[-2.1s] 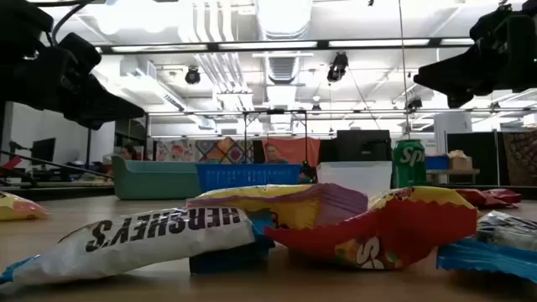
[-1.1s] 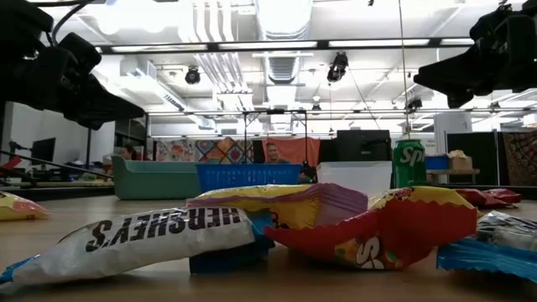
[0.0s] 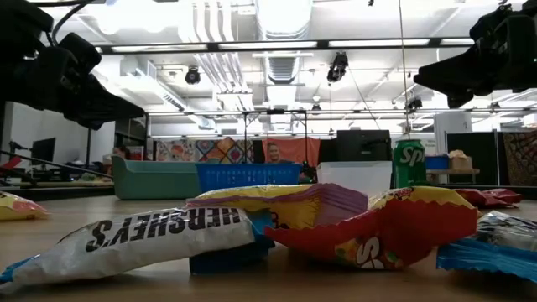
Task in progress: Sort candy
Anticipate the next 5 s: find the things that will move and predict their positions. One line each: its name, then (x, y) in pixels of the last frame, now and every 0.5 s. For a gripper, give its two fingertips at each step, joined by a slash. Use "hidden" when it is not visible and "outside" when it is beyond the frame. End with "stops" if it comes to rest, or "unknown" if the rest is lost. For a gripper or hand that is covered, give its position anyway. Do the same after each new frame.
yellow candy packet: (17, 207) (17, 207) (17, 207) (17, 207) (17, 207) (17, 207) (17, 207) (17, 207) (17, 208) (18, 209) (66, 152)
robot's left gripper: (141, 113)/(141, 113) (141, 113)/(141, 113) (143, 105)/(143, 105) outside outside (152, 44)/(152, 44) (82, 124)/(82, 124) (11, 163)/(12, 166) outside (3, 205)/(3, 207) (48, 157)/(48, 157)
robot's right gripper: (420, 80)/(416, 85) (420, 80)/(416, 85) (420, 82)/(416, 85) (416, 68)/(414, 79) (413, 63)/(413, 74) (414, 56)/(413, 67) stops

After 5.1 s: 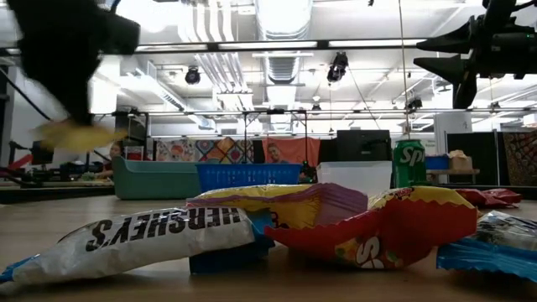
yellow candy packet: (80, 136) (152, 113) (165, 144) (164, 162) (168, 164) hidden hidden hidden hidden hidden hidden
robot's left gripper: (94, 127)/(94, 127) (154, 110)/(154, 110) (168, 139)/(168, 139) (166, 156)/(166, 156) (169, 157)/(169, 157) (145, 140)/(147, 139) (142, 53)/(141, 41) (129, 28)/(124, 16) (84, 11)/(78, 4) (99, 31)/(98, 27) (99, 27)/(98, 24)
robot's right gripper: (414, 55)/(413, 66) (414, 55)/(413, 66) (414, 56)/(413, 68) (414, 60)/(413, 71) (414, 60)/(413, 71) (413, 63)/(413, 74) (411, 61)/(411, 71) (398, 63)/(395, 75) (376, 74)/(377, 84) (440, 118)/(447, 125) (460, 177)/(474, 178)

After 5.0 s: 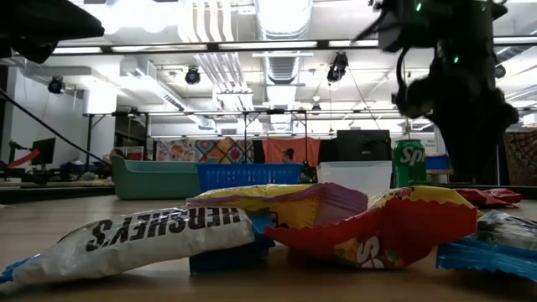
red candy packet: (470, 199) (469, 198) (454, 173) (379, 103) (296, 94) hidden hidden hidden hidden hidden hidden
robot's left gripper: (99, 27)/(98, 24) (99, 27)/(98, 24) (102, 21)/(101, 17) (105, 18)/(105, 15) (105, 11)/(104, 7) (104, 12)/(104, 7) (96, 22)/(94, 15) (34, 54)/(32, 45) outside outside outside
robot's right gripper: (460, 177)/(474, 178) (467, 210)/(473, 207) (455, 175)/(455, 175) (380, 100)/(380, 101) (272, 63)/(273, 64) (247, 141)/(252, 143) (236, 108)/(244, 113) (245, 64)/(250, 73) stops

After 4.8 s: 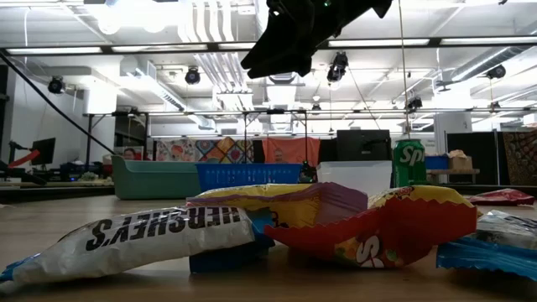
white Hershey's bar: hidden hidden hidden hidden hidden (38, 58) (136, 38) (149, 48) (158, 45) (174, 29) (177, 31)
robot's left gripper: outside outside outside outside outside (46, 61)/(46, 61) (143, 39)/(143, 39) (154, 47)/(154, 47) (163, 43)/(163, 43) (177, 25)/(177, 25) (180, 26)/(180, 26)
robot's right gripper: (245, 65)/(250, 74) (245, 66)/(250, 74) (245, 66)/(250, 74) (249, 75)/(254, 82) (253, 85)/(257, 91) (253, 85)/(257, 91) (227, 58)/(229, 72) (211, 42)/(214, 60) outside/(202, 11) outside/(195, 7) outside/(194, 13)

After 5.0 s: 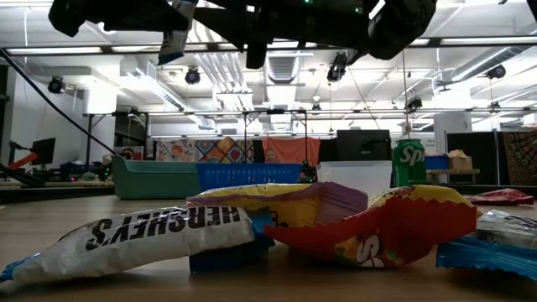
white Hershey's bar: (177, 31) (177, 39) (182, 39) (187, 43) (213, 61) (312, 120) hidden hidden hidden hidden hidden
robot's left gripper: (180, 26)/(180, 26) (180, 39)/(180, 39) (190, 34)/(190, 34) (194, 37)/(197, 36) (181, 45)/(193, 42) (163, 43)/(173, 37) (163, 44)/(172, 39) (150, 62)/(156, 57) (129, 89)/(125, 86) (175, 145)/(173, 146) (204, 180)/(207, 187)
robot's right gripper: outside/(194, 13) (189, 7)/(195, 25) (188, 8)/(192, 23) (187, 25)/(188, 27) (204, 36)/(204, 38) (312, 117)/(313, 117) (337, 159)/(343, 156) (328, 130)/(336, 128) (313, 76)/(317, 83) (320, 54)/(322, 65) (318, 56)/(320, 66)

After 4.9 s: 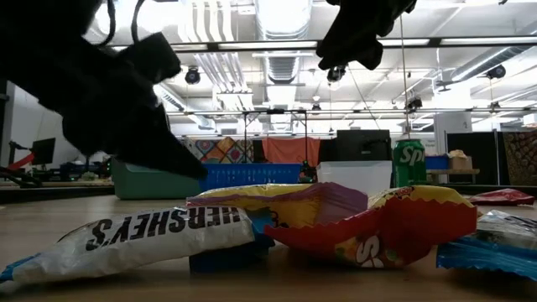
red Skittles packet: hidden hidden (185, 179) (197, 99) (204, 55) (206, 49) (205, 47) (207, 53) (233, 104) (253, 150) (251, 154)
robot's left gripper: (201, 172)/(203, 175) (200, 206)/(204, 215) (181, 194)/(181, 194) (172, 98)/(172, 98) (198, 43)/(198, 43) (201, 45)/(201, 45) (200, 46)/(200, 46) (197, 56)/(199, 49) (175, 76)/(176, 67) (138, 104)/(139, 94) (132, 116)/(133, 107)
robot's right gripper: (318, 55)/(320, 65) (318, 58)/(320, 67) (311, 69)/(313, 78) (297, 35)/(294, 45) (259, 26)/(256, 34) (225, 43)/(223, 46) (212, 45)/(211, 46) (214, 47)/(214, 47) (240, 93)/(240, 93) (263, 149)/(264, 149) (261, 147)/(265, 145)

